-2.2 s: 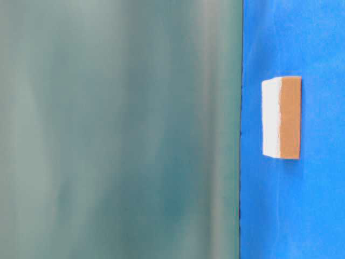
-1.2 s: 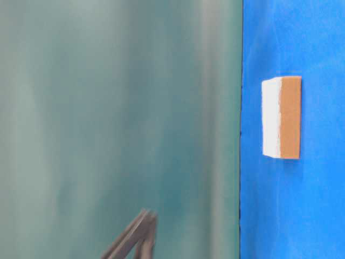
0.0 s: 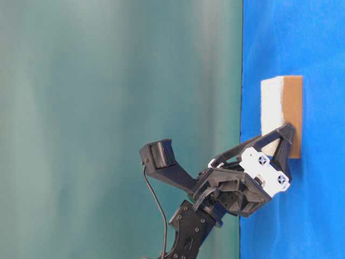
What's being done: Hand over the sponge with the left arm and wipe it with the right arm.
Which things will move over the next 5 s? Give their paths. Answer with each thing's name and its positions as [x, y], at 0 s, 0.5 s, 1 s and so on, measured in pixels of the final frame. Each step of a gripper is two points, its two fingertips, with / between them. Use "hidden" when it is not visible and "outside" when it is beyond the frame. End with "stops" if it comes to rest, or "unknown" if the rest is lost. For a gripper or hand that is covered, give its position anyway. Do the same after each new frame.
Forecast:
orange and white sponge: [282, 117] [251, 115] [220, 113] [209, 111] [211, 111] [213, 113] [217, 115] [221, 118] [225, 118] [225, 114] [238, 111]
left gripper: [293, 126]/[280, 124] [259, 126]/[250, 125] [225, 126]/[219, 125] [213, 127]/[208, 126] [216, 127]/[210, 127] [218, 129]/[212, 128] [219, 130]/[214, 129] [221, 132]/[215, 130] [217, 131]/[210, 130] [192, 157]/[185, 156] [161, 207]/[154, 203]
right gripper: outside outside outside outside [144, 18]/[138, 21] [185, 86]/[177, 93] [199, 93]/[193, 98] [214, 100]/[208, 102] [224, 103]/[219, 103] [224, 98]/[219, 98] [237, 96]/[233, 96]

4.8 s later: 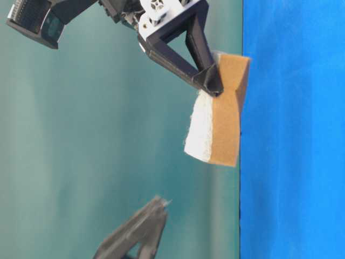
orange and white sponge: [219, 109] [266, 114] [323, 124] [304, 117] [288, 111] [340, 116] [344, 103] [308, 104] [324, 112] [344, 114] [325, 111]
left gripper: [166, 202]/[158, 198] [154, 214]/[147, 210] stops
right gripper: [219, 93]/[215, 94] [264, 100]/[258, 99] [325, 111]/[319, 110] [304, 106]/[299, 105] [286, 102]/[282, 100] [344, 93]/[337, 91] [344, 84]/[343, 84] [307, 92]/[303, 91] [325, 94]/[321, 93] [344, 93]/[344, 92] [325, 98]/[320, 97]

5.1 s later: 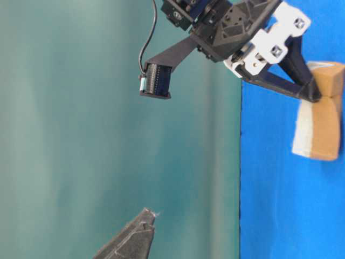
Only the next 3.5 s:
right gripper: [318, 99]/[313, 98] [315, 100]/[311, 99] [318, 102]/[311, 101] [312, 102]/[284, 100] [236, 90]/[219, 91] [178, 71]/[169, 74] outside outside

